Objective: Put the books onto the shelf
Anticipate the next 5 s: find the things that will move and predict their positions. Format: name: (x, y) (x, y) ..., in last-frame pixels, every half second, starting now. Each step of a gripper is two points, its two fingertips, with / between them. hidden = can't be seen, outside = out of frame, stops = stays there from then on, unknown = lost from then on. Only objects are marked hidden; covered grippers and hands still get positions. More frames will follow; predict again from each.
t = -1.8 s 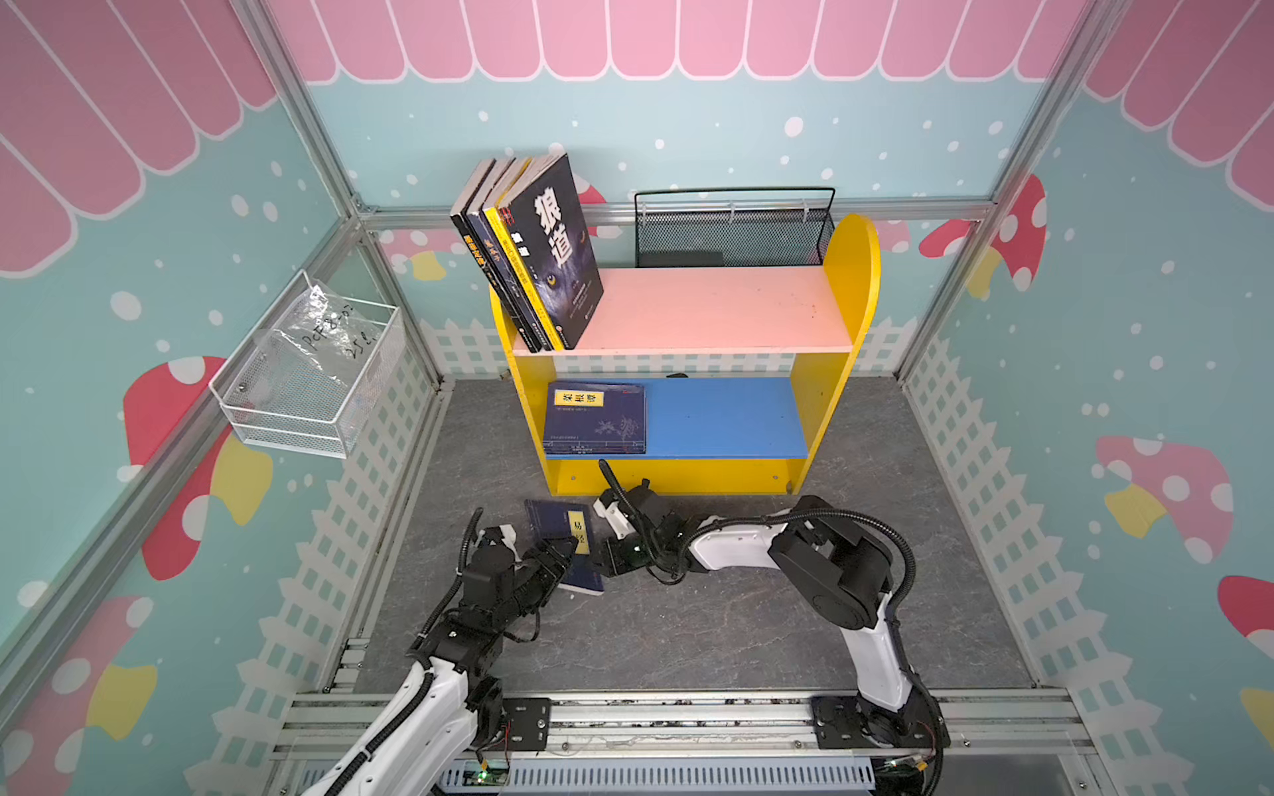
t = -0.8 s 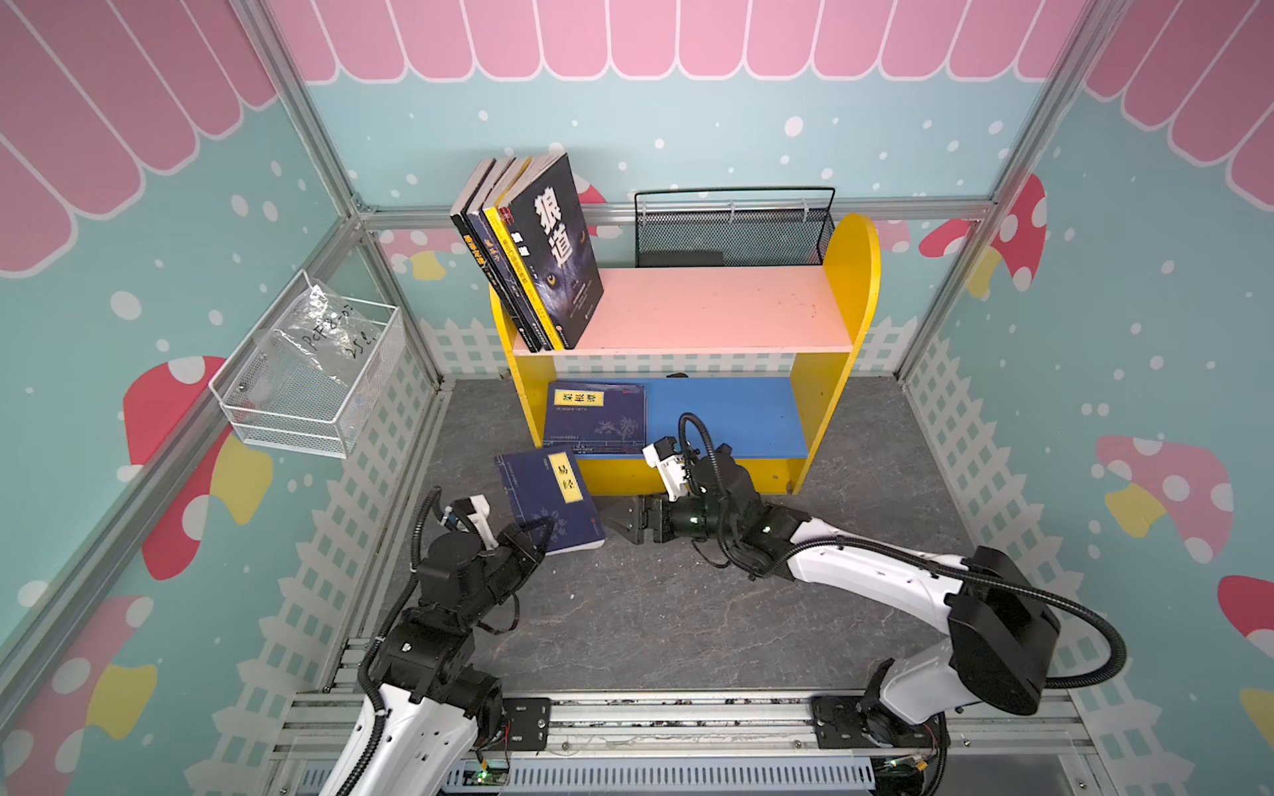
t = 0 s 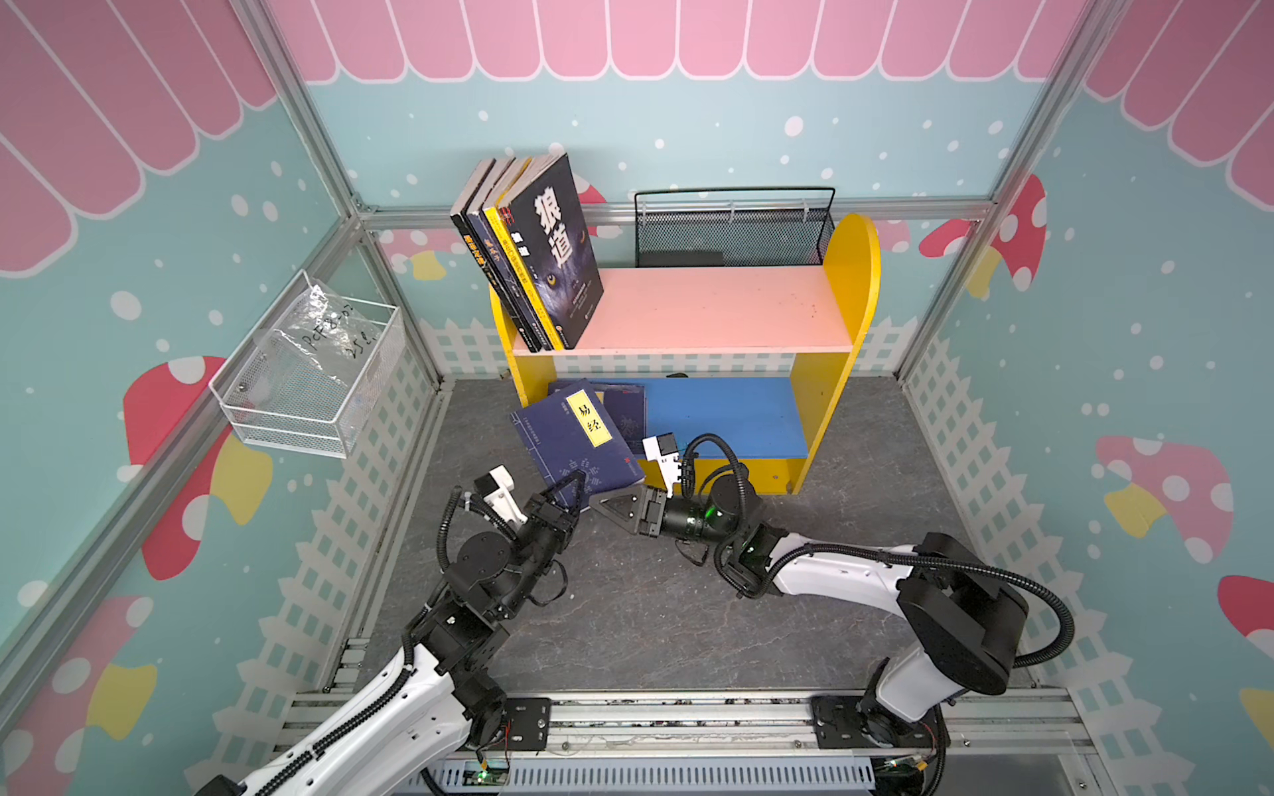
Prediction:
dark blue book with yellow label: (577, 448) (587, 450) (587, 438) (606, 445) (626, 446) (626, 453) (606, 449) (573, 445) (569, 446) (576, 450) (597, 445)
robot's left gripper: (582, 476)/(583, 474) (593, 477)/(593, 475) (595, 481)/(599, 470) (572, 482)/(591, 468) (605, 484)/(621, 471) (612, 475)/(616, 472) (602, 470)/(603, 469) (562, 470)/(563, 468) (572, 471)/(572, 470) (576, 471)/(577, 469) (517, 483)/(534, 459)
robot's right gripper: (590, 499)/(597, 501) (598, 482)/(601, 482) (603, 473)/(605, 473) (624, 472)/(626, 472) (649, 472)/(651, 472) (650, 481)/(651, 481) (648, 482)/(649, 482) (654, 484)/(649, 490) (623, 465)/(620, 472) (617, 463)/(617, 465) (635, 441)/(635, 444)

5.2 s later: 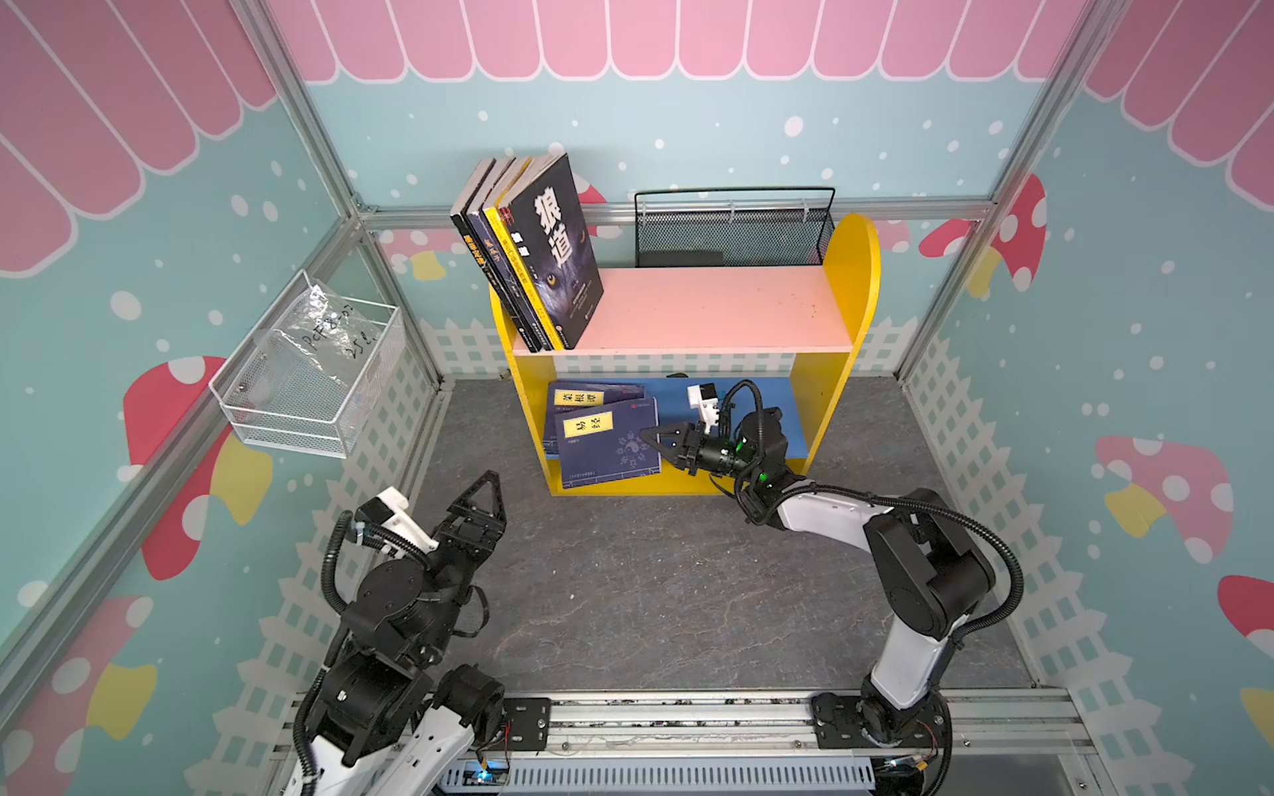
dark blue book with yellow label: (607, 442) (609, 424) (603, 412) stops
robot's left gripper: (473, 501)/(495, 475) (465, 529)/(493, 501) (471, 532)/(498, 503) (475, 532)/(502, 503) stops
robot's right gripper: (641, 433)/(642, 435) (643, 413)/(644, 416) (641, 394)/(641, 398) (637, 386)/(638, 390) (625, 391)/(626, 395) (626, 395)/(627, 399) (627, 402)/(628, 406) (629, 408)/(631, 413) (627, 402)/(630, 407) stops

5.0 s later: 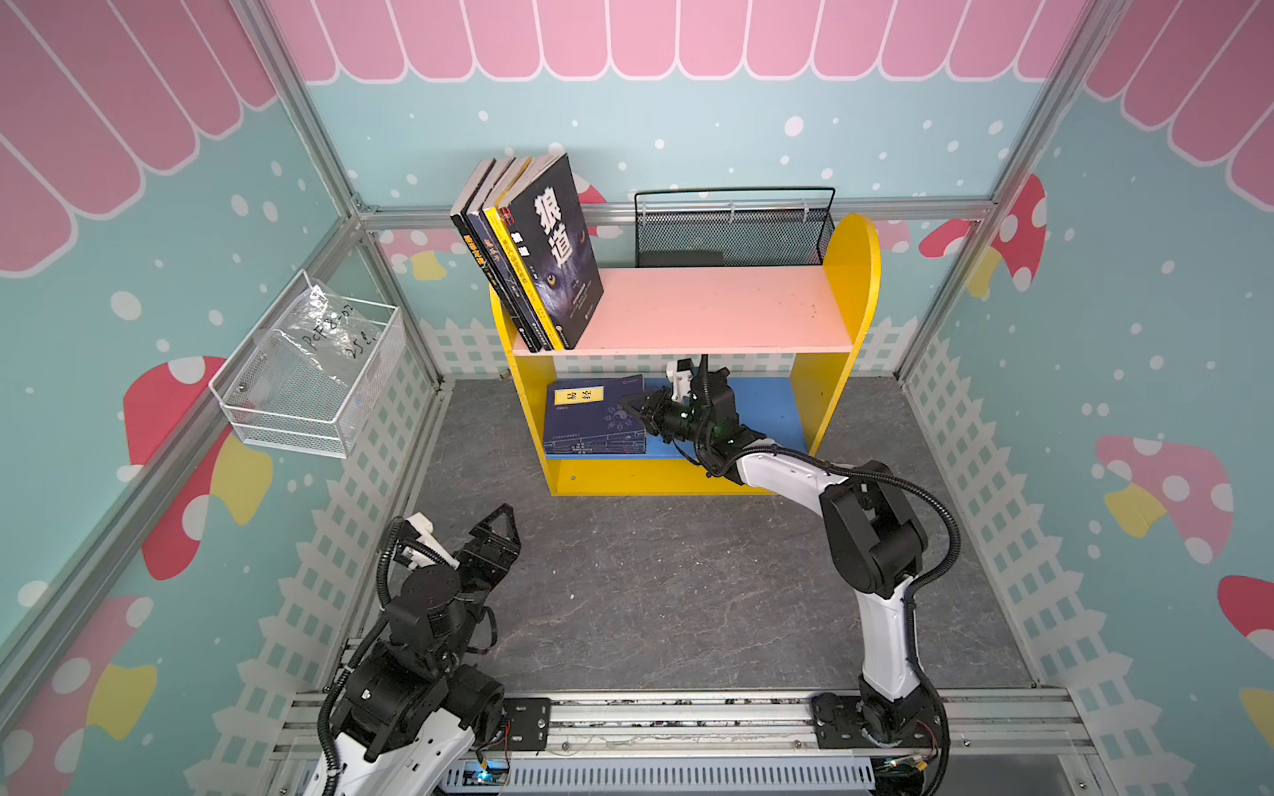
robot's right gripper: (621, 400)/(623, 404) (622, 393)/(624, 397) (618, 396)/(620, 400) (618, 401)/(621, 406) (616, 400)/(623, 408) (613, 403)/(627, 412) (607, 401)/(631, 409) (608, 400)/(640, 407) (608, 395)/(649, 400) (627, 409)/(675, 405) (611, 464)/(654, 448)

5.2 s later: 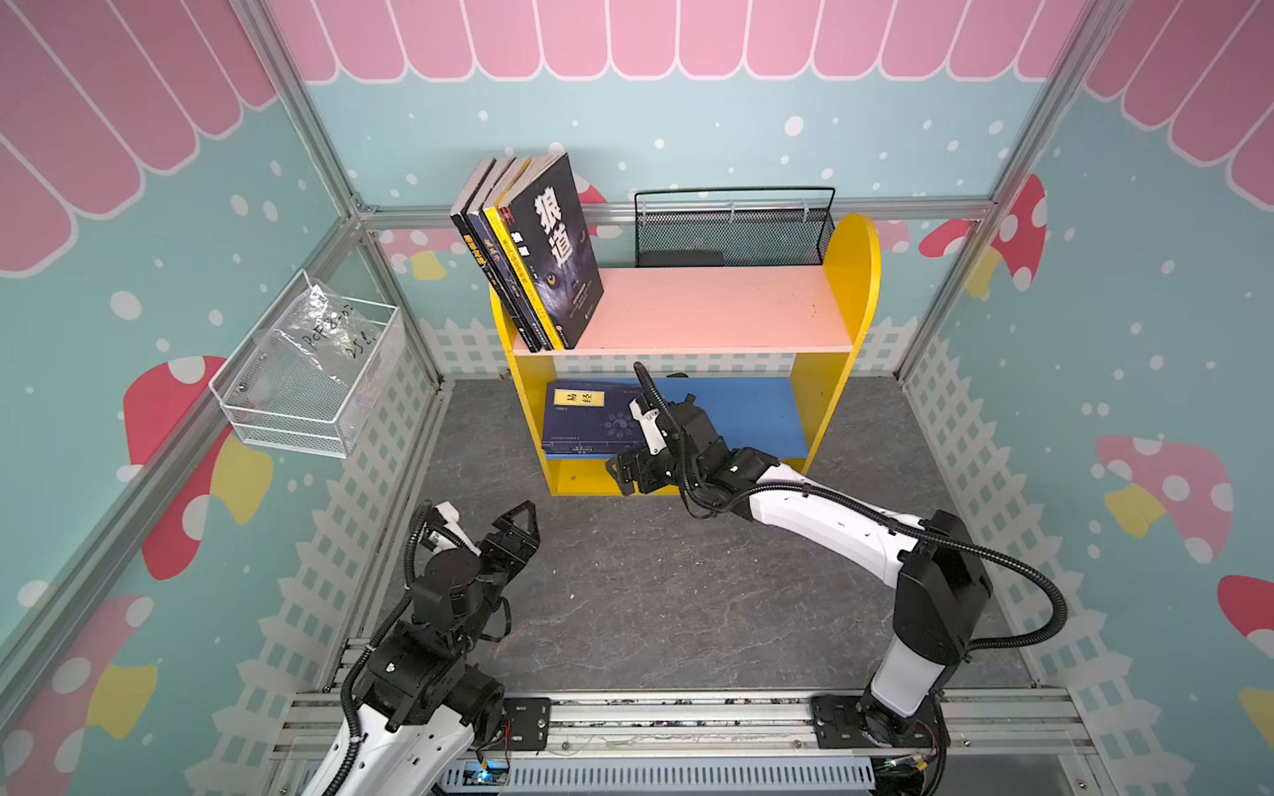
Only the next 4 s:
robot's left gripper: (505, 532)/(531, 505) (505, 532)/(530, 505) (504, 532)/(529, 505) (503, 532)/(528, 505) (503, 532)/(528, 505) (496, 533)/(536, 501) (460, 505)/(513, 481) (441, 521)/(491, 495) (473, 477)/(524, 464)
robot's right gripper: (608, 465)/(650, 449) (606, 464)/(647, 447) (606, 454)/(645, 440) (607, 450)/(643, 438) (604, 451)/(644, 437) (647, 467)/(694, 449) (778, 489)/(833, 489) (819, 499)/(875, 505) (840, 489)/(895, 497)

